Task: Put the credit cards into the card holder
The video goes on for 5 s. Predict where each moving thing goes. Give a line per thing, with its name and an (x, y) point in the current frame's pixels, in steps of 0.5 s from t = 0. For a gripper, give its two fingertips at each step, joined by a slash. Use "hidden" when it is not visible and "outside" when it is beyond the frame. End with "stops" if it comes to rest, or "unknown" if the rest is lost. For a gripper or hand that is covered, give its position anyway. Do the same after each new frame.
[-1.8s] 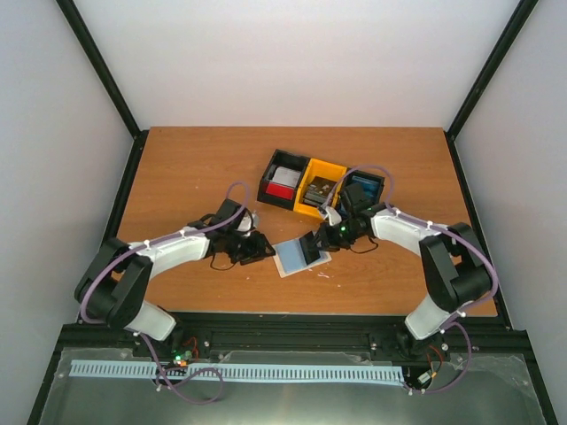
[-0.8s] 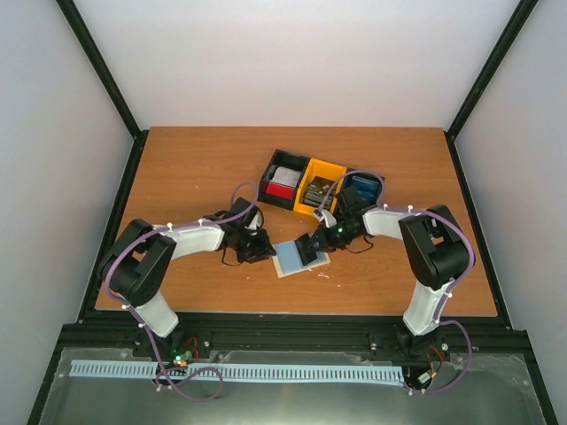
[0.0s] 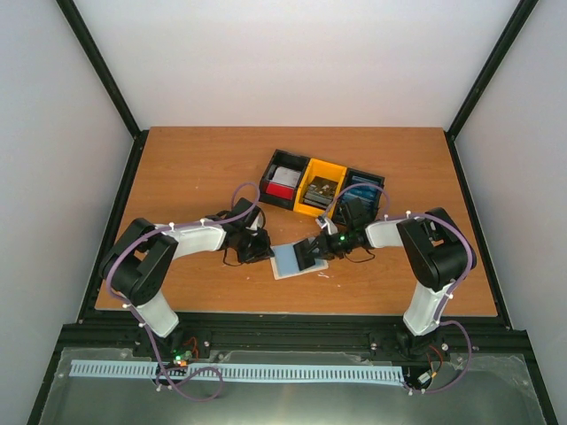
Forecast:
black credit card: (304, 255) (300, 257) (296, 259) (296, 259) (298, 259) (292, 261) stops
robot's left gripper: (271, 257)/(274, 255) (272, 256)/(275, 255) (273, 256)/(275, 255) (273, 257)/(275, 256) (273, 258)/(278, 256) (275, 261)/(278, 259) (268, 255)/(278, 252) (257, 249)/(278, 244) (257, 259)/(277, 255) (259, 268)/(277, 263) (275, 268)/(290, 263)
robot's right gripper: (303, 254)/(304, 254) (299, 257)/(299, 257) (295, 259)/(295, 259) (296, 255)/(302, 257) (298, 256)/(308, 258) (289, 260)/(300, 261) (298, 245)/(312, 245) (330, 243)/(348, 242) (336, 257)/(353, 253) (326, 260)/(342, 257) (324, 261)/(339, 259)

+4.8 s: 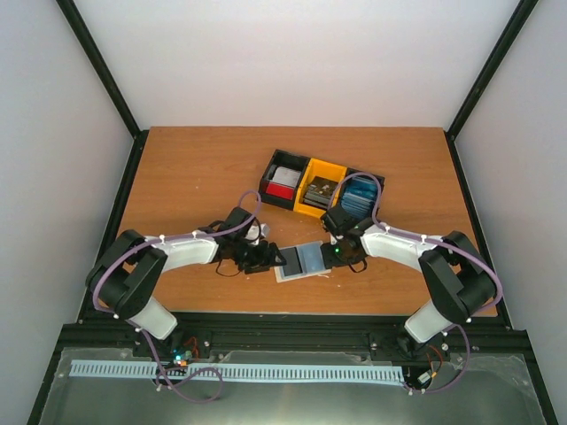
black credit card: (290, 261) (296, 260) (295, 257) (295, 255) (294, 253) (294, 252) (294, 252) (299, 252) hidden hidden hidden
robot's left gripper: (269, 268)/(286, 263) (281, 266)/(295, 261) (291, 257)/(302, 253) (295, 250)/(305, 248) (295, 248)/(302, 247) (290, 252)/(297, 251) (291, 253)/(300, 252) (300, 252)/(307, 250) (306, 253)/(310, 252) (304, 254)/(308, 254) (299, 254)/(305, 254)
robot's right gripper: (324, 262)/(340, 259) (321, 260)/(336, 258) (310, 263)/(322, 262) (311, 258)/(327, 257) (303, 255)/(322, 251) (314, 254)/(332, 251) (327, 257)/(343, 256) (333, 259)/(346, 259) (325, 256)/(330, 256) (317, 252)/(320, 252) (309, 254)/(314, 255)

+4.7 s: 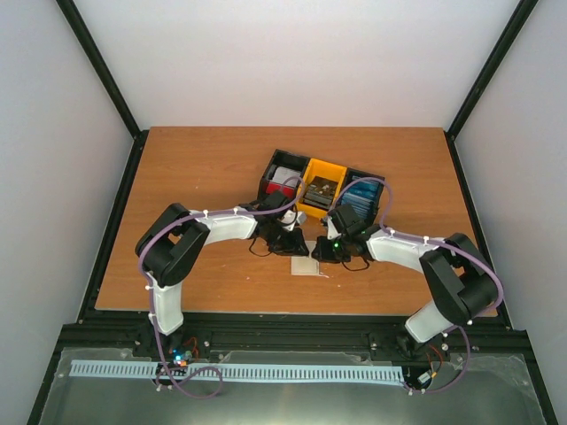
robot's left gripper: (304, 254)/(308, 254) (288, 257)/(299, 256) (288, 263)/(298, 262) (287, 262)/(297, 261) (289, 261)/(297, 260) (289, 261)/(297, 260) (293, 260)/(300, 259) stops

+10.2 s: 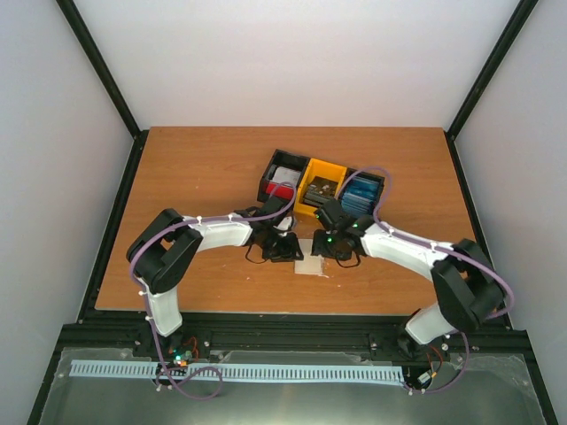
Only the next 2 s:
robot's left gripper: (293, 259)/(302, 258) (293, 259)/(299, 258) (294, 256)/(299, 256) (292, 254)/(296, 254) (284, 250)/(298, 250)
robot's right gripper: (313, 248)/(329, 251) (318, 253)/(333, 259) (308, 248)/(320, 254) (311, 246)/(323, 252) (325, 243)/(338, 248)

